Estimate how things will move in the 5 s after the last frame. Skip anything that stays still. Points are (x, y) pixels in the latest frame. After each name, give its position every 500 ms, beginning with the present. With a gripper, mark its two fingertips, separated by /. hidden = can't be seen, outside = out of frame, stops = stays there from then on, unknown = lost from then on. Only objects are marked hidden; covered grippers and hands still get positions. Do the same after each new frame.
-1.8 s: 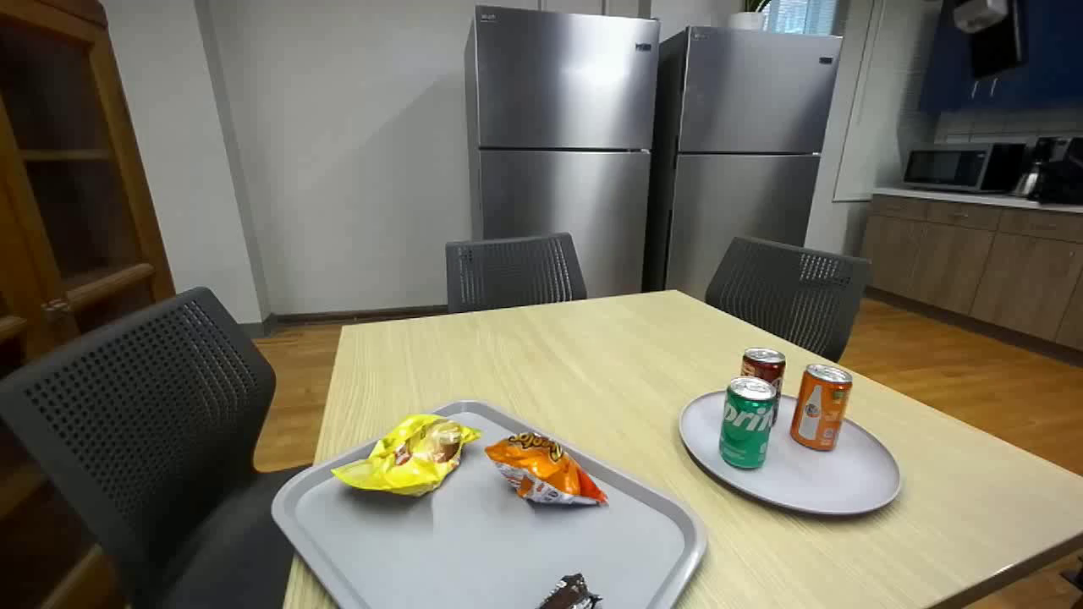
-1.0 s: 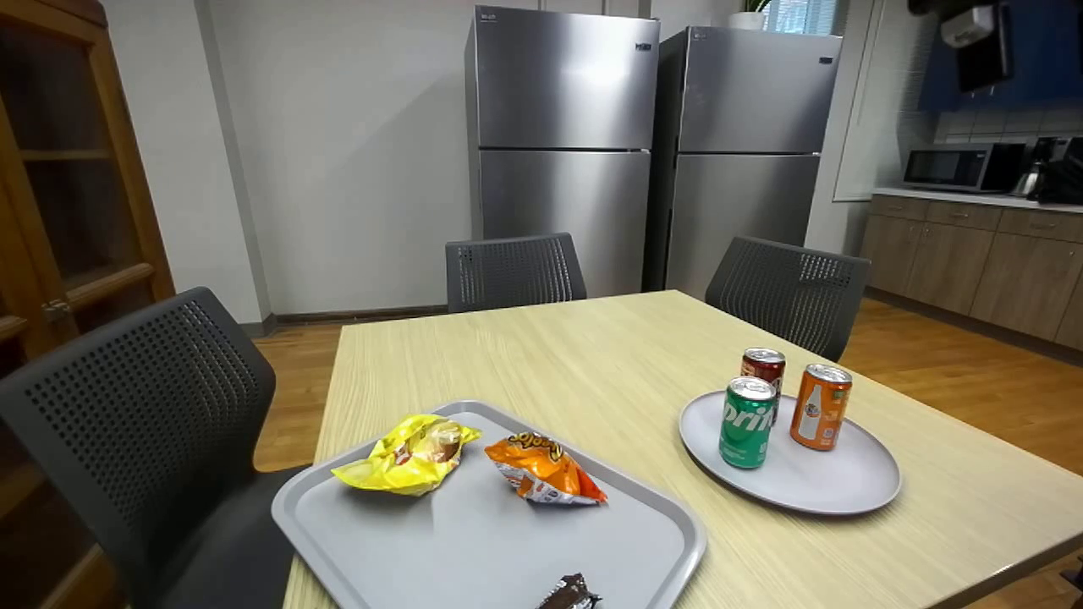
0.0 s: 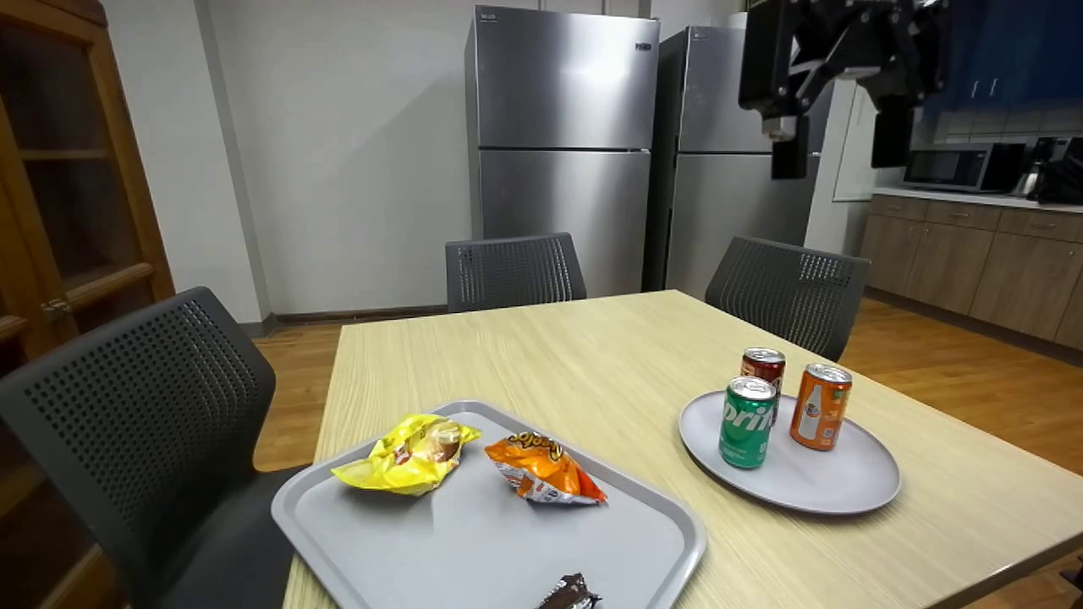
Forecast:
gripper: (881, 166)/(794, 178) (797, 220)/(717, 234) (730, 276)/(656, 292) (671, 307)/(596, 332) (623, 333)/(547, 360) (588, 363)/(514, 388) (568, 393)/(497, 414) (568, 415)/(497, 431) (578, 426)/(508, 442) (583, 430)/(515, 448) (591, 429)/(527, 448)

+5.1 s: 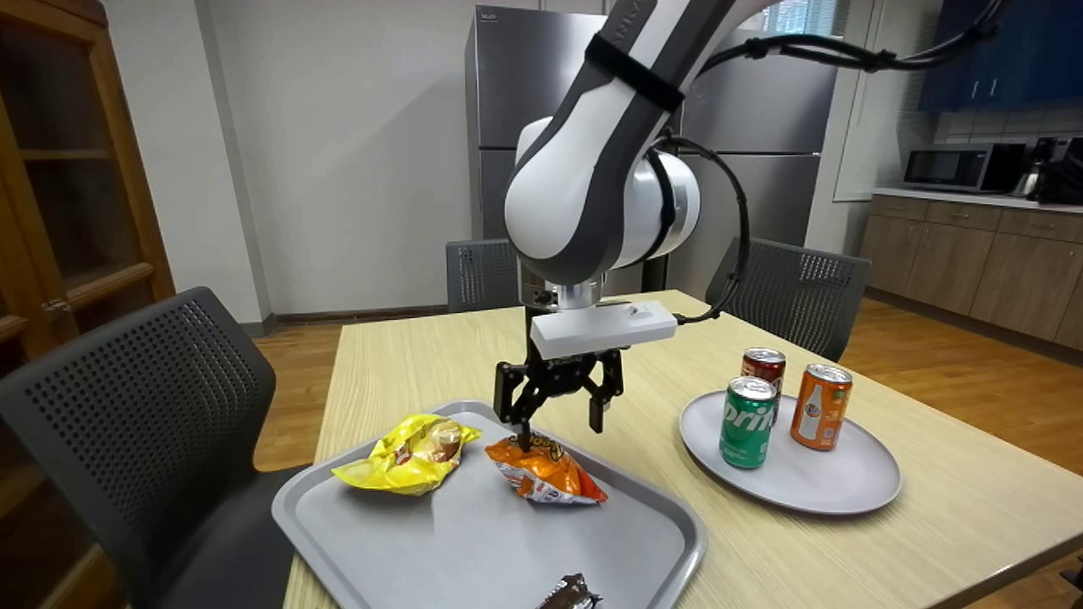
orange Cheetos bag: (545, 470) (545, 470) (549, 469) (554, 467) (545, 448) (543, 418) (579, 395) (589, 398) (595, 405) (600, 412) (601, 413)
gripper: (592, 429)/(528, 450) (595, 434)/(532, 456) (587, 442)/(541, 458) (568, 452)/(559, 455) (556, 437)/(556, 437) (552, 405)/(551, 405) (588, 383)/(587, 384) (611, 383)/(610, 383) (613, 397)/(611, 397) (619, 384)/(585, 389) (600, 365)/(538, 372)

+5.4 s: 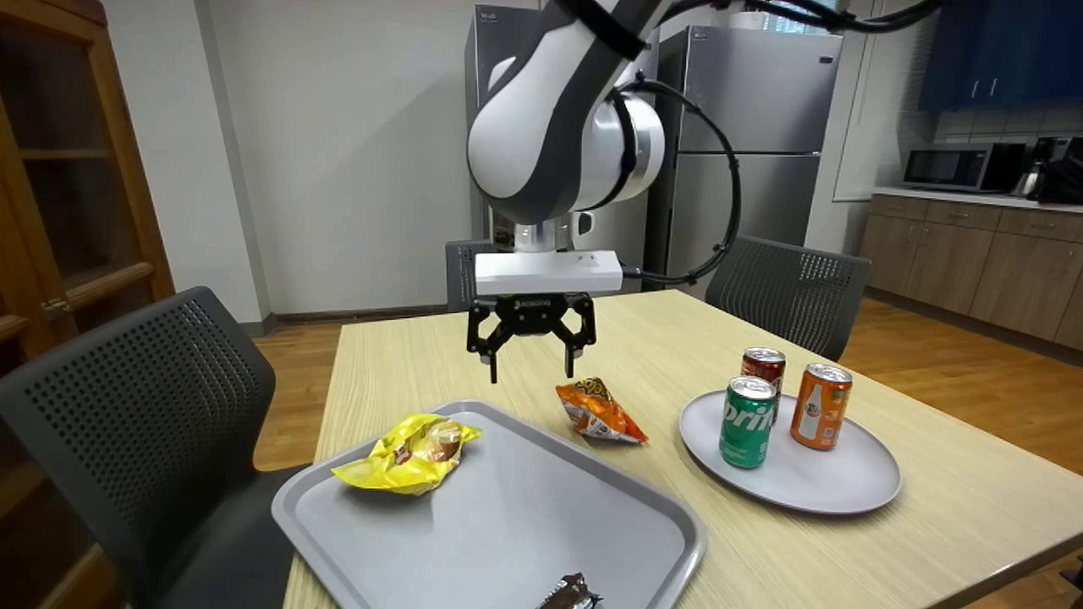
yellow chip bag: (408, 455) (408, 455) (408, 455) (408, 455) (408, 455) (408, 455) (405, 454) (402, 453) (404, 442) (428, 407) (470, 378)
gripper: (566, 374)/(498, 381) (524, 379)/(450, 386) (483, 395)/(406, 401) (456, 420)/(377, 423) (442, 437)/(365, 438) (437, 445)/(362, 444) (417, 453)/(376, 453) (397, 457)/(397, 457) (395, 443)/(394, 443) (419, 406)/(418, 405) (460, 376)/(459, 376)

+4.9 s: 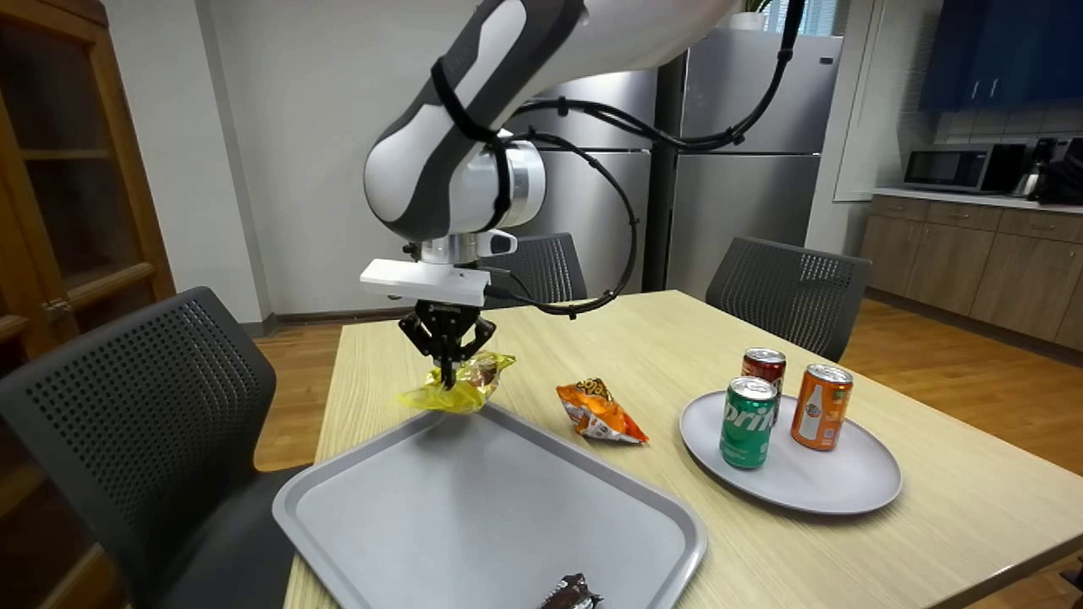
yellow chip bag: (459, 384) (492, 368) (510, 364) (517, 364) (519, 366) (521, 367) (522, 389) stops
gripper: (449, 383)/(448, 383) (483, 366)/(482, 366) (500, 361)/(500, 361) (504, 362)/(504, 362) (506, 363)/(505, 363) (506, 363)/(506, 363) (518, 366)/(496, 359) (527, 359)/(481, 346) (498, 357)/(443, 347) (504, 376)/(433, 373) (543, 405)/(460, 408)

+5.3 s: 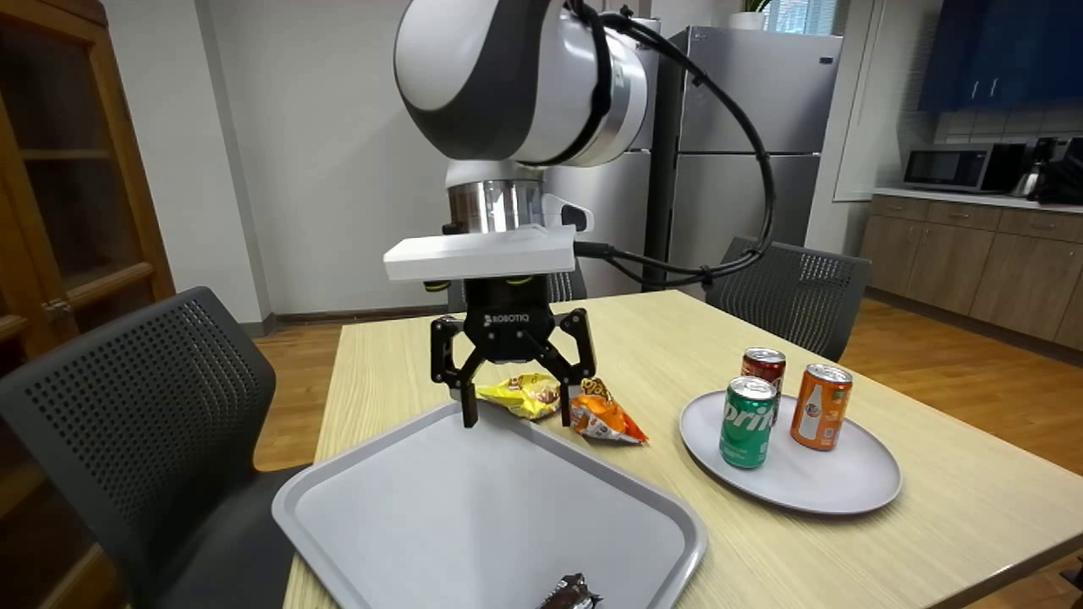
brown candy bar: (567, 597) (567, 597) (567, 597) (567, 597) (567, 597) (567, 597) (567, 597) (566, 598) (544, 604) (514, 603) (489, 580)
gripper: (564, 421)/(475, 424) (594, 454)/(496, 455) (586, 516)/(483, 503) (581, 571)/(479, 540) (582, 604)/(485, 565) outside/(499, 596) outside outside outside outside (518, 575)/(503, 568)

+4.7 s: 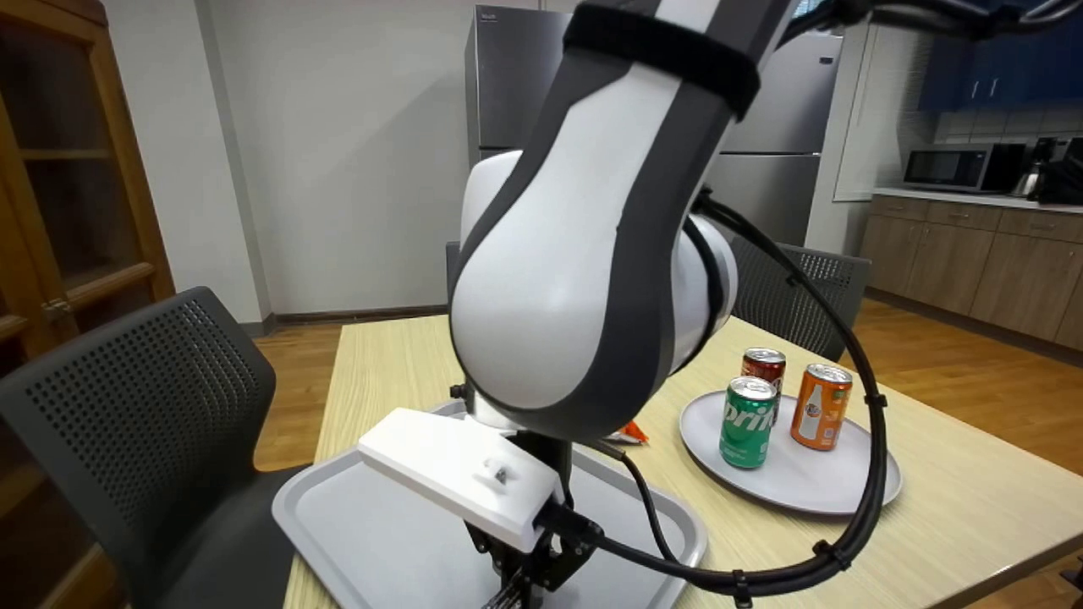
brown candy bar: (504, 602) (483, 569) (505, 529) (555, 488) (609, 444) (631, 415) (654, 386) (668, 371) (665, 383) (660, 394) (655, 403)
gripper: (530, 607)/(514, 600) (517, 559)/(502, 552) (540, 519)/(526, 513) (586, 483)/(573, 478) (638, 440)/(626, 436) (663, 391)/(653, 387) (677, 365)/(668, 361) (684, 378)/(676, 375) (680, 386)/(673, 383) (675, 400)/(668, 396) (673, 403)/(656, 394)

